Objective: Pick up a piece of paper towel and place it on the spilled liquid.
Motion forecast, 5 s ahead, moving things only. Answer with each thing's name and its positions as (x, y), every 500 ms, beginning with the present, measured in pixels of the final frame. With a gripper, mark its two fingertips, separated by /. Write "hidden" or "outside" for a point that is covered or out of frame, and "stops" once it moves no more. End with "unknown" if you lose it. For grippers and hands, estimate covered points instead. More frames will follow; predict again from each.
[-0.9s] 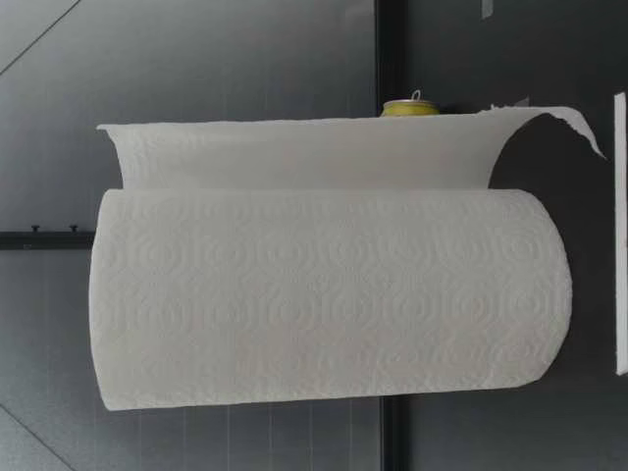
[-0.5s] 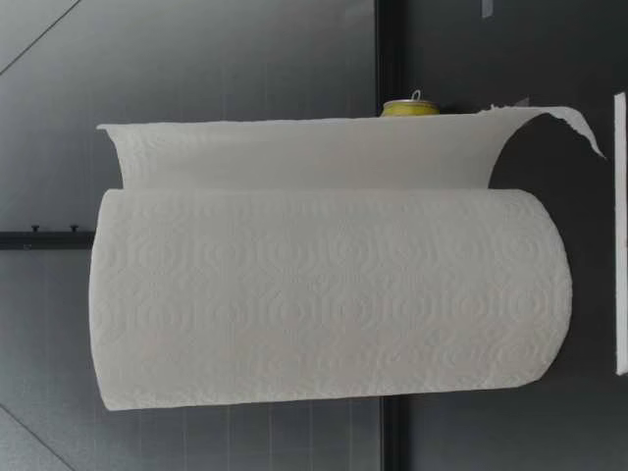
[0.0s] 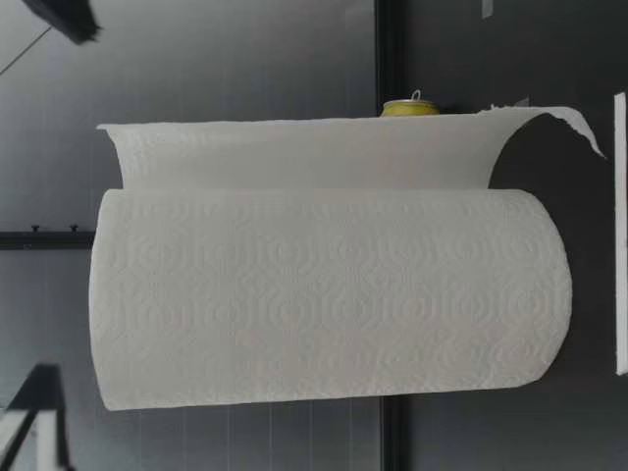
white paper towel sheet: (314, 162) (314, 162) (314, 160) (314, 159) (315, 155) (319, 145) (334, 118) (356, 75) (368, 48) (380, 20) (394, 15)
left gripper: (47, 365)/(53, 368) (97, 344)/(102, 349) (96, 350)/(101, 354) (96, 351)/(101, 355) (96, 351)/(101, 354) (98, 347)/(103, 351) (100, 346)/(104, 350) (100, 349)/(105, 353) stops
right gripper: (84, 41)/(98, 29) (44, 53)/(56, 44) (168, 109)/(180, 103) (201, 156)/(216, 139) (201, 155)/(221, 122) (224, 137)/(236, 121) (268, 94)/(274, 88) (312, 46)/(318, 41) outside outside outside

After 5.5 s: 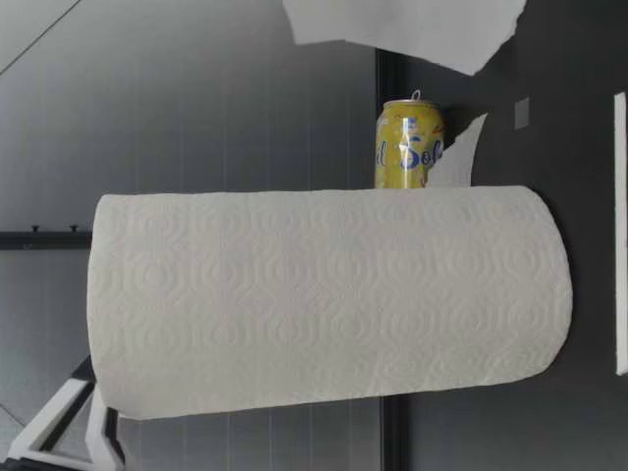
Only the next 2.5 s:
white paper towel sheet: (407, 15) (417, 34) (424, 42) (462, 44) stops
left gripper: (102, 351)/(107, 355) (102, 351)/(107, 355) (102, 351)/(107, 355) (102, 351)/(107, 355) (95, 352)/(101, 356) (69, 359)/(76, 362)
right gripper: outside (381, 34)/(385, 30) (388, 49)/(391, 45) (371, 56)/(383, 19) (302, 54)/(321, 26) (255, 68)/(264, 61)

